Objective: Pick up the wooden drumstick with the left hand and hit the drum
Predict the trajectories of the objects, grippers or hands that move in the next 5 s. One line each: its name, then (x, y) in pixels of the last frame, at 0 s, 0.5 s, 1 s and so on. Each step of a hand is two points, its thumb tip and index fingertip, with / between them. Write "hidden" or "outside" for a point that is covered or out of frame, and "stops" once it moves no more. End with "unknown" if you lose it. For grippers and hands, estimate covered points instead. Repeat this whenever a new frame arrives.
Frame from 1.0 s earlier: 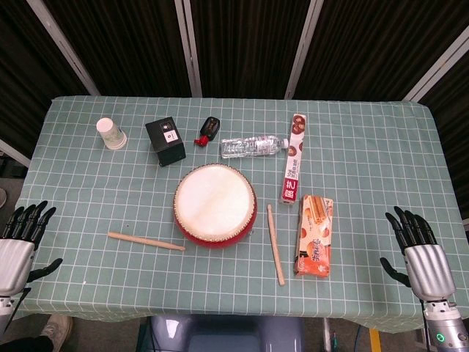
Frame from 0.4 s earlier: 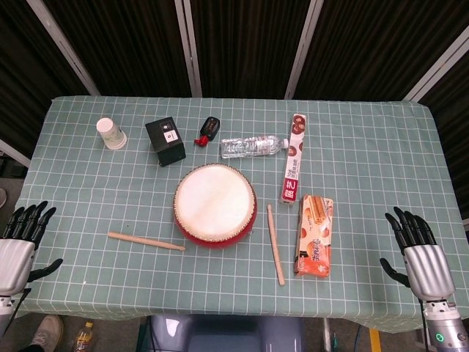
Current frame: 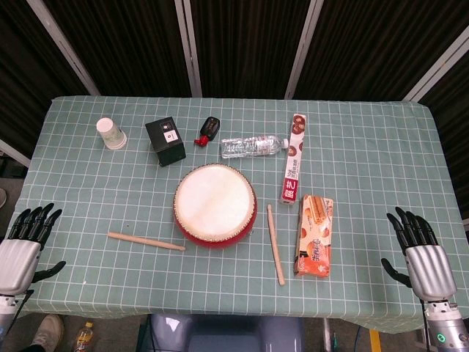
wooden drumstick: (147, 241) (147, 241) (147, 241) (147, 241) (147, 241) (147, 241) (149, 239) (153, 234) (155, 221) (160, 192) (165, 176)
left robot hand: (64, 263)/(61, 210) (79, 257)/(84, 206) (109, 249)/(111, 230) (122, 247)/(125, 232) (127, 243)/(129, 232) (129, 242)/(131, 234) (131, 239)/(133, 233) (133, 233)/(135, 227) (134, 219)/(135, 212) (137, 192)/(137, 185) (143, 179)/(144, 171)

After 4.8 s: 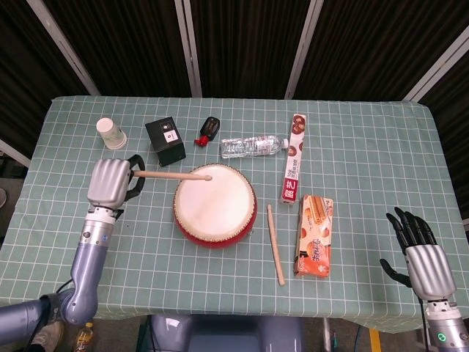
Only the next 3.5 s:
wooden drumstick: (164, 175) (167, 177) (176, 177) (169, 193) (158, 210) (152, 225) (149, 241) (146, 249)
left robot hand: (141, 177)/(142, 170) (146, 180)/(146, 173) (155, 179)/(156, 172) (148, 195)/(149, 188) (139, 211)/(140, 204) (132, 224)/(133, 217) (129, 238)/(130, 232) (129, 244)/(136, 227)

